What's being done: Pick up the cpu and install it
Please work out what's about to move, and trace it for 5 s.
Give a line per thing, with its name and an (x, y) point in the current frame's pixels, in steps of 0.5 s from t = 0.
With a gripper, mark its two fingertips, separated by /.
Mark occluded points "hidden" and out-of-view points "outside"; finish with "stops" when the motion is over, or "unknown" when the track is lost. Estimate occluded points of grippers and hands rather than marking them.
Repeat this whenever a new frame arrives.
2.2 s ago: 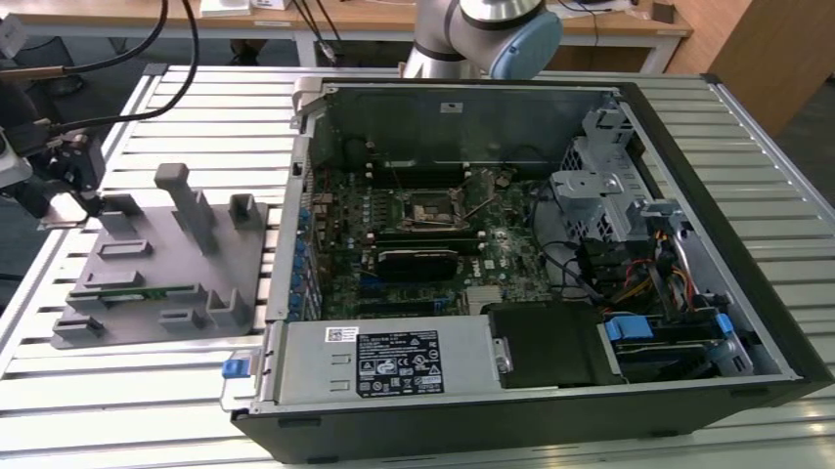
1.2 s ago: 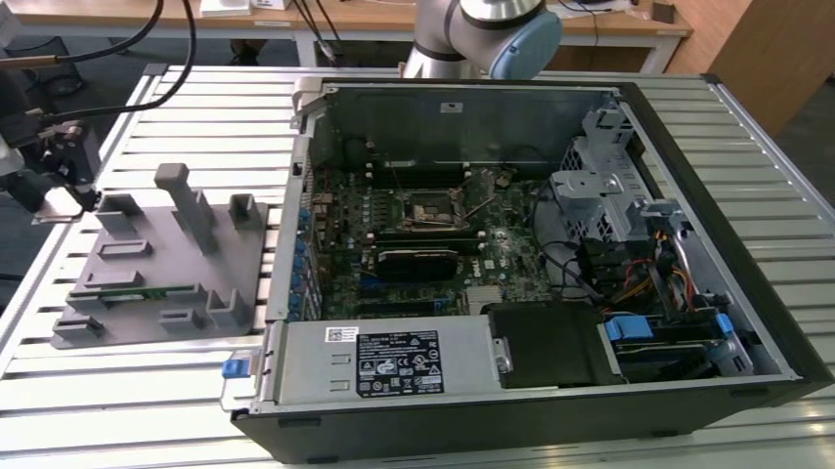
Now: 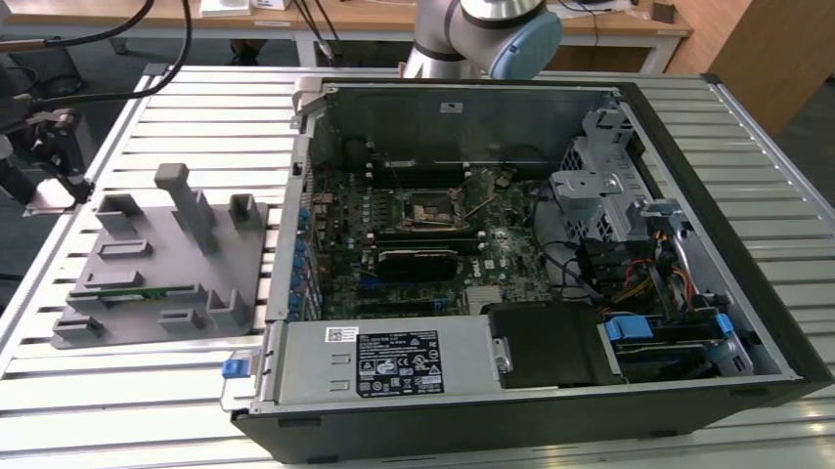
square silver CPU chip: (48, 197) (43, 191) (38, 186) (33, 181) (28, 175) (24, 170) (20, 164) (16, 158) (12, 152) (7, 146) (4, 141)
gripper: (87, 205)/(41, 207) (84, 201)/(37, 203) (80, 196)/(33, 198) (75, 190)/(27, 192) (70, 184)/(22, 186) (67, 179)/(18, 181) (62, 174)/(13, 175) (58, 169)/(8, 170) (55, 164)/(3, 166) (51, 159)/outside (47, 154)/outside

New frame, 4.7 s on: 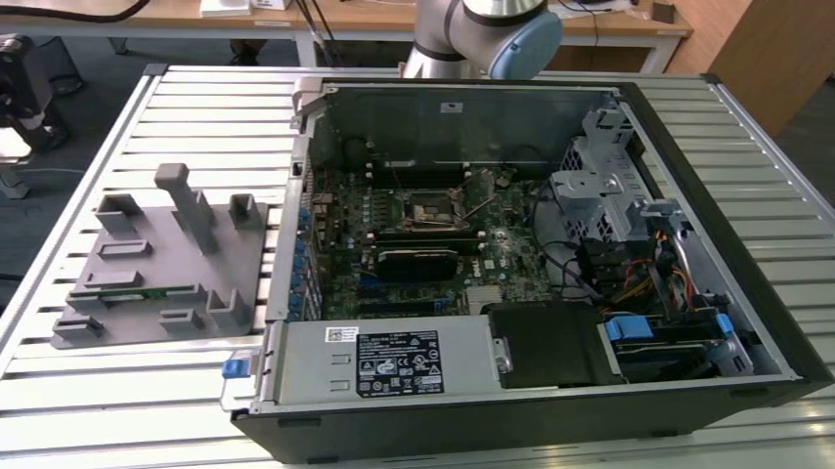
square silver CPU chip: (5, 145) (3, 139) (1, 134) (1, 129) (0, 125) hidden hidden hidden hidden hidden hidden
gripper: (49, 157)/outside (45, 152)/outside (40, 146)/outside (36, 140)/outside (32, 135)/outside (27, 129)/outside (23, 124)/outside (19, 119)/outside (15, 114)/outside (11, 109)/outside (7, 103)/outside

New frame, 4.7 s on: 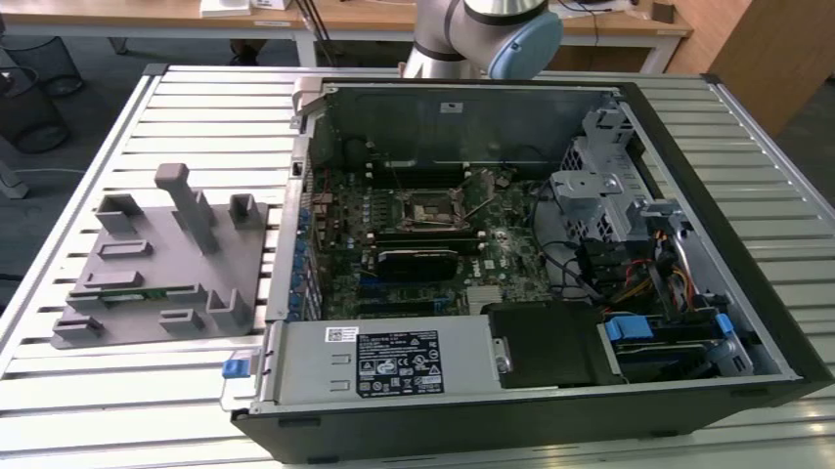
gripper: (9, 106)/outside (6, 102)/outside (2, 97)/outside outside outside outside outside (4, 83)/outside (8, 83)/outside (13, 84)/outside (19, 84)/outside

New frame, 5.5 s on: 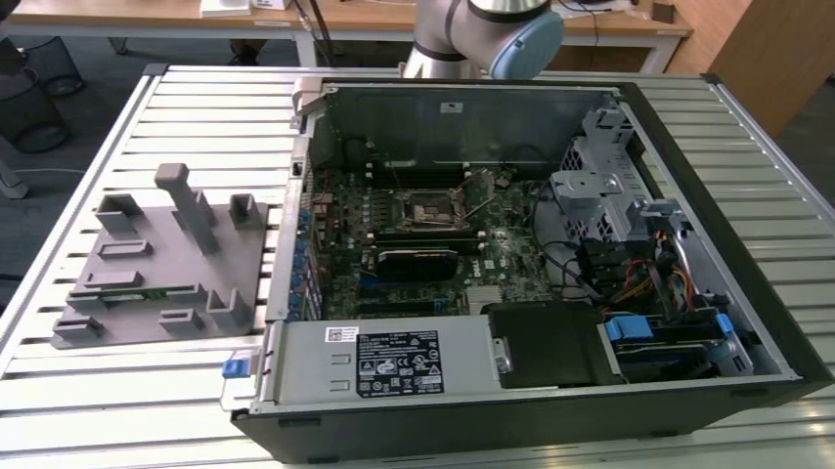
square silver CPU chip: hidden hidden (0, 66) (1, 66) (2, 66) (4, 66) (7, 67) (11, 68) (17, 68) (26, 69) (37, 70)
gripper: (25, 84)/outside (30, 84)/outside (35, 84)/outside (40, 84)/outside (45, 84)/outside (50, 84)/outside (55, 84)/outside (59, 84)/outside (65, 84)/(5, 85) (74, 84)/(15, 85) (86, 86)/(27, 87)

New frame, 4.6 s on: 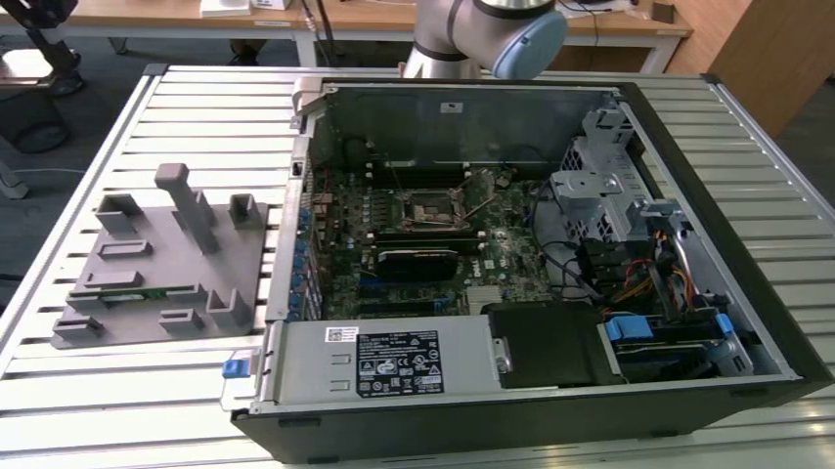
square silver CPU chip: (27, 69) (39, 70) (51, 72) (62, 73) (71, 74) (78, 74) (86, 74) (96, 75) (108, 75) (120, 76) (131, 77)
gripper: (77, 84)/(17, 85) (89, 87)/(30, 87) (104, 88)/(45, 88) (110, 88)/(52, 89) (119, 89)/(61, 89) (126, 89)/(68, 90) (133, 90)/(76, 90) (143, 90)/(87, 91) (154, 90)/(98, 91) (165, 91)/(109, 91) (175, 91)/(120, 92)

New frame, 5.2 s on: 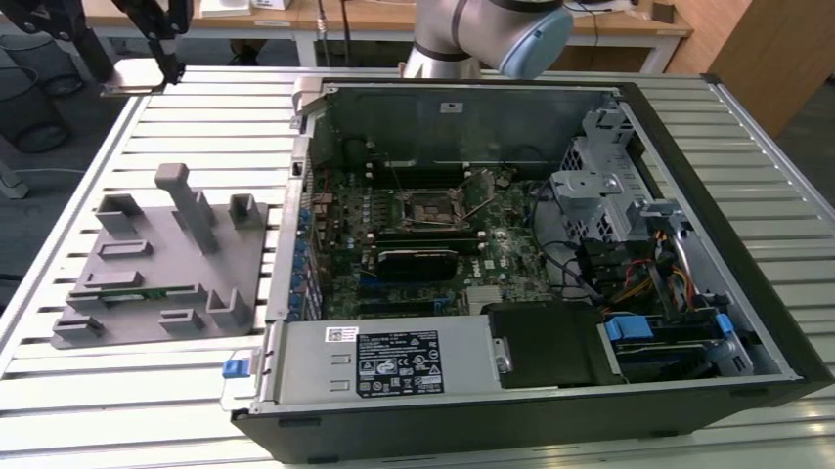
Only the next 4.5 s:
square silver CPU chip: (136, 77) (144, 77) (154, 78) (163, 78) (173, 78) (183, 79) (193, 80) (206, 82) (222, 83) (234, 84)
gripper: (179, 91)/(123, 92) (187, 92)/(132, 92) (196, 92)/(140, 93) (204, 93)/(150, 93) (214, 93)/(159, 94) (223, 93)/(169, 94) (233, 94)/(179, 95) (245, 95)/(192, 96) (257, 97)/(205, 98) (269, 98)/(217, 99)

